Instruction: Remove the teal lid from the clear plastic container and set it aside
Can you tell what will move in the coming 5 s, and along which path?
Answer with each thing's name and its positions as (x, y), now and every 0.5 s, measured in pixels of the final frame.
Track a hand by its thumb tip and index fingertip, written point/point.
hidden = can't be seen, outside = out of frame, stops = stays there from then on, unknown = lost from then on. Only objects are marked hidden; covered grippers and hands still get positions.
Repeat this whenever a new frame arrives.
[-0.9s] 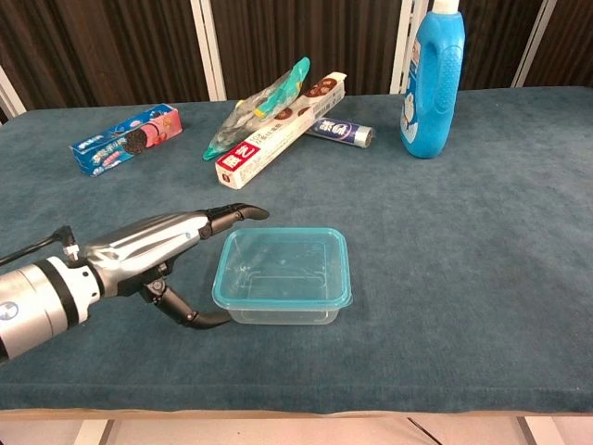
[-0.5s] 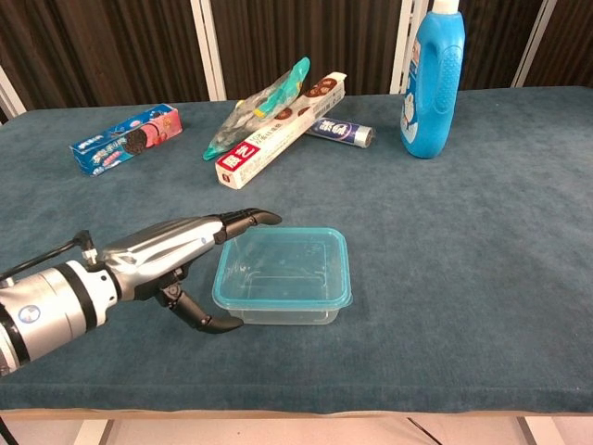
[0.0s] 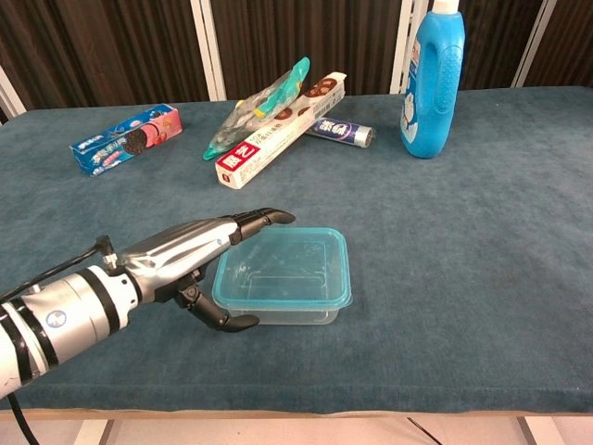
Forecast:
teal plastic lid: (283, 267) (287, 268) (289, 269) (291, 270) (288, 271) (284, 270) (280, 268) (277, 268) (275, 268) (272, 267) (271, 266)
left robot hand: (258, 320)/(294, 220) (269, 320)/(300, 245) (273, 321)/(301, 246) (274, 324)/(302, 248) (271, 325)/(300, 250) (267, 323)/(295, 249) (264, 321)/(290, 247) (261, 320)/(287, 247) (259, 321)/(286, 248) (258, 321)/(284, 247) (255, 323)/(283, 248)
right robot hand: outside outside outside (438, 330)/(408, 286) (392, 322)/(369, 285) (345, 312)/(334, 286) (330, 306)/(325, 284) (333, 305)/(329, 284) (334, 302)/(331, 283) (329, 300)/(331, 283) (326, 291)/(328, 273)

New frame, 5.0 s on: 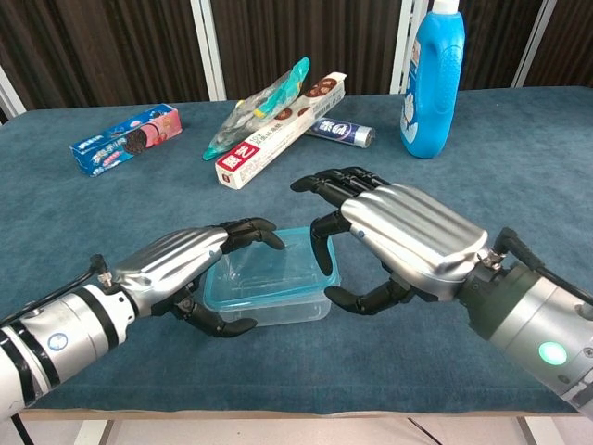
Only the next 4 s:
teal plastic lid: (271, 266) (267, 267) (262, 266) (254, 251) (267, 220) (354, 174) (427, 229) (437, 260) (436, 263)
clear plastic container: (272, 280) (270, 282) (266, 283) (262, 274) (252, 251) (228, 251) (222, 252) stops
left robot hand: (255, 323)/(283, 248) (252, 325)/(281, 249) (248, 326)/(278, 249) (242, 311)/(271, 212) (214, 271)/(236, 171) (153, 238)/(170, 146) (85, 246)/(108, 151) (42, 243)/(69, 146) outside
right robot hand: (326, 291)/(328, 273) (312, 286)/(311, 266) (299, 286)/(300, 267) (287, 282)/(297, 269) (281, 256)/(308, 249) (367, 209)/(397, 203) (438, 259)/(455, 250) (465, 323)/(406, 228) outside

